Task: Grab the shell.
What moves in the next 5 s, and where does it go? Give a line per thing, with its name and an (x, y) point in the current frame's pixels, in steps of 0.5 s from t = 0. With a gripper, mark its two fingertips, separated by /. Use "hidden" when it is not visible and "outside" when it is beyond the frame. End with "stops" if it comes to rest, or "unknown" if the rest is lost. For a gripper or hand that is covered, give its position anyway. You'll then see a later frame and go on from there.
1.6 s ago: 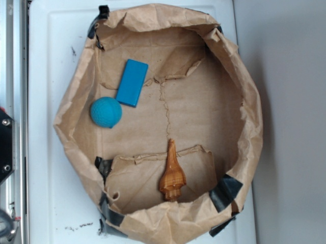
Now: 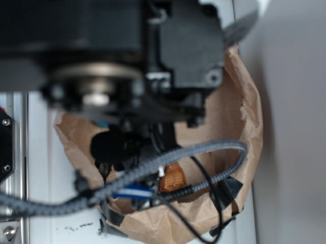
brown spiral shell: (173, 176) (173, 176) (173, 176) (173, 176) (173, 176) (173, 176) (175, 177) (178, 182) (173, 193) (163, 187) (153, 181)
robot gripper: (145, 173)/(161, 170) (157, 162)/(176, 151) (181, 146)/(201, 128) (185, 138)/(209, 134) (171, 135)/(205, 151) (171, 147)/(204, 163) (171, 162)/(204, 174) (171, 179)/(201, 185) (162, 192)/(187, 198) (152, 183)/(178, 192) (142, 174)/(168, 186)

